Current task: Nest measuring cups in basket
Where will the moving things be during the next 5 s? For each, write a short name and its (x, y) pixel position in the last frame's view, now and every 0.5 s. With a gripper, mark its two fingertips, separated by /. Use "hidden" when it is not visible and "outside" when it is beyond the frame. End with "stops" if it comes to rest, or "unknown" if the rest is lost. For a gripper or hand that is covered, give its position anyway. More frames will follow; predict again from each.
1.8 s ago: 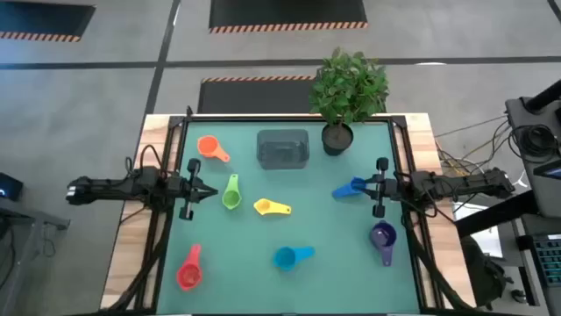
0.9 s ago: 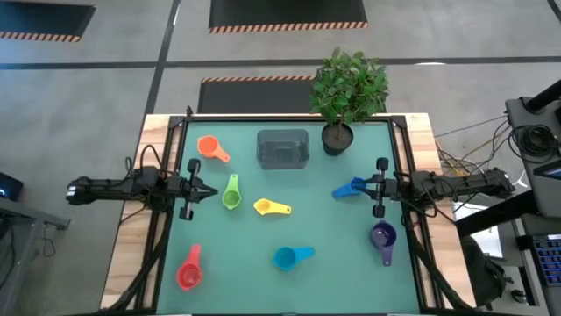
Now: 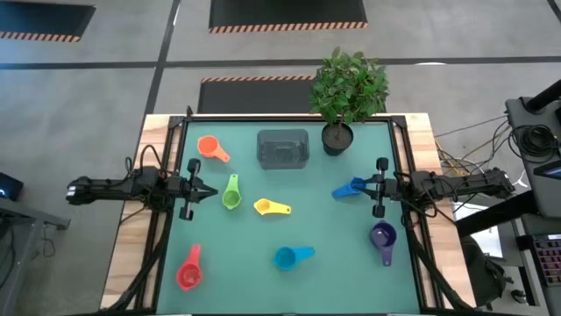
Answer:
robot's left gripper: (218, 192)/(218, 192) (218, 192)/(218, 192) (218, 192)/(218, 192) (213, 187)/(213, 187) (205, 183)/(205, 183) (199, 179)/(199, 179) (191, 176)/(191, 176) (202, 169)/(202, 169) (209, 165)/(209, 166) (209, 165)/(209, 165) (209, 159)/(209, 159)
robot's right gripper: (351, 188)/(351, 186) (351, 188)/(351, 186) (351, 188)/(351, 186) (351, 186)/(351, 184) (351, 183)/(352, 182) (352, 183)/(352, 181) (355, 174)/(355, 173) (363, 169)/(363, 167) (368, 165)/(368, 163) (359, 165)/(359, 162) (354, 165)/(354, 162)

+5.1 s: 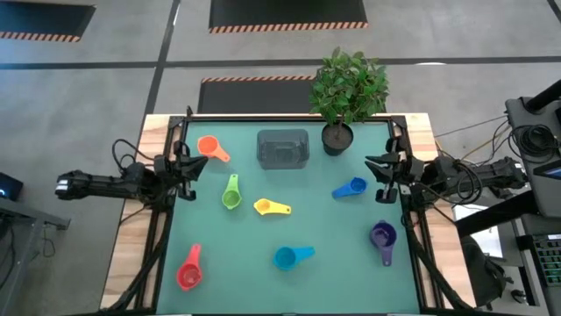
robot's left gripper: (208, 158)/(208, 158) (207, 156)/(207, 156) (209, 153)/(209, 153) (212, 153)/(212, 153) (225, 157)/(225, 157) (239, 169)/(239, 169) (262, 193)/(262, 193) (262, 209)/(262, 209) (240, 262)/(240, 262) (223, 240)/(223, 240) (220, 221)/(220, 221)
robot's right gripper: (353, 165)/(354, 162) (352, 166)/(352, 164) (352, 167)/(352, 164) (352, 167)/(352, 164) (347, 169)/(348, 166) (345, 169)/(346, 167) (344, 186)/(344, 183) (349, 199)/(349, 196) stops

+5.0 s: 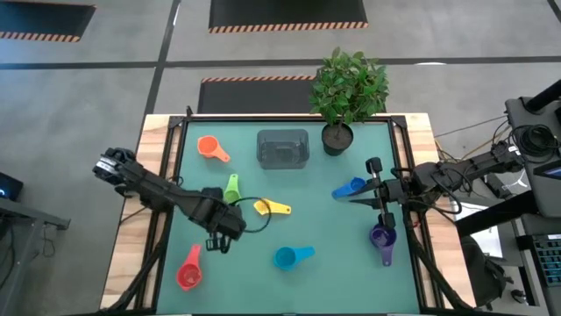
orange measuring cup: (212, 148) (212, 148) (212, 148) (212, 148) (212, 148) (214, 147) (218, 148) (228, 157) (259, 183) (289, 206) (302, 214)
robot's left gripper: (220, 221)/(220, 221) (224, 181)/(224, 181) (214, 152)/(214, 152) (209, 146)/(210, 155) (208, 146)/(208, 156) (204, 152)/(204, 156) (207, 152)/(207, 152) (216, 161)/(216, 161) (249, 192)/(249, 192) (281, 216)/(281, 216) (294, 222)/(294, 222)
robot's right gripper: (349, 200)/(348, 197) (349, 200)/(348, 197) (349, 200)/(348, 197) (348, 201)/(347, 198) (348, 201)/(347, 199) (347, 199)/(347, 197) (347, 199)/(347, 197) (349, 200)/(349, 197) (363, 216)/(362, 213) (365, 219)/(365, 219) (358, 207)/(358, 207)

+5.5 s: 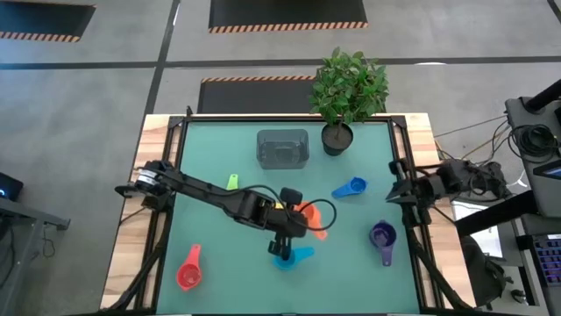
orange measuring cup: (312, 218) (329, 227) (344, 228) (359, 226) (367, 226) (374, 229) (379, 228) stops
robot's left gripper: (301, 226)/(301, 226) (320, 235)/(320, 235) (338, 235)/(338, 235) (352, 231)/(352, 231) (360, 229)/(360, 229) (368, 234)/(368, 234) (370, 231)/(370, 232) (373, 232)/(373, 233) (376, 237)/(375, 238) stops
robot's right gripper: (377, 203)/(377, 203) (379, 204)/(379, 204) (392, 211)/(392, 211) (404, 214)/(404, 214) stops

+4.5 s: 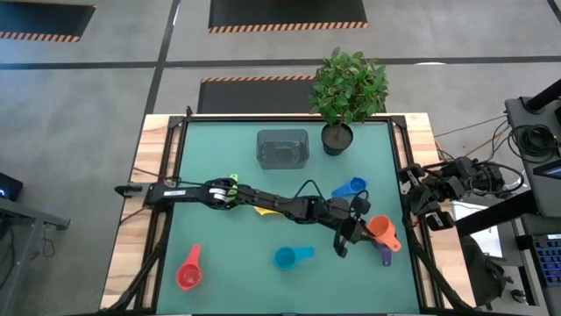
orange measuring cup: (383, 232) (382, 230) (381, 228) (378, 233) (373, 242) (369, 252) stops
purple measuring cup: (384, 240) (384, 240) (384, 240) (377, 250) (365, 267) (353, 284) (351, 288) stops
robot's left gripper: (377, 238)/(376, 239) (376, 238)/(375, 239) (377, 236)/(376, 238) (378, 233)/(375, 240) (375, 237)/(375, 237) (373, 237)/(373, 237) (351, 249)/(351, 249) (357, 249)/(352, 256) (343, 263)/(333, 272) (350, 265)/(338, 277) (351, 265)/(340, 276)

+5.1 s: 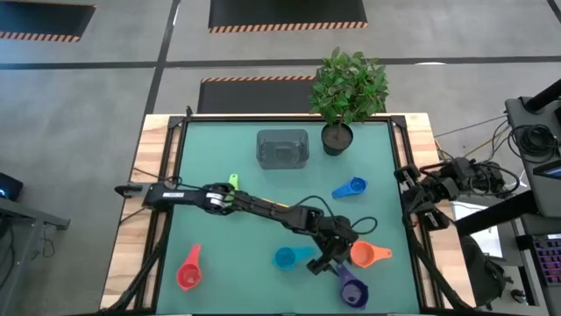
purple measuring cup: (352, 290) (352, 290) (352, 287) (352, 284) (346, 268) (340, 252) (332, 239) stops
robot's left gripper: (351, 265)/(339, 276) (348, 269)/(338, 278) (346, 271)/(339, 277) (343, 267)/(337, 272) (332, 248)/(327, 254) (324, 239)/(320, 245) (316, 228)/(313, 235) (318, 224)/(314, 234) (319, 222)/(314, 233) (319, 243)/(314, 251) (306, 245)/(303, 250)
robot's right gripper: (399, 215)/(399, 215) (397, 214)/(397, 214) (397, 214)/(397, 214) (397, 215)/(397, 215) (396, 215)/(396, 215) (396, 215)/(396, 215) (396, 215)/(396, 215) (396, 215)/(396, 215) (392, 209)/(392, 209) (377, 209)/(377, 209) (372, 211)/(372, 211)

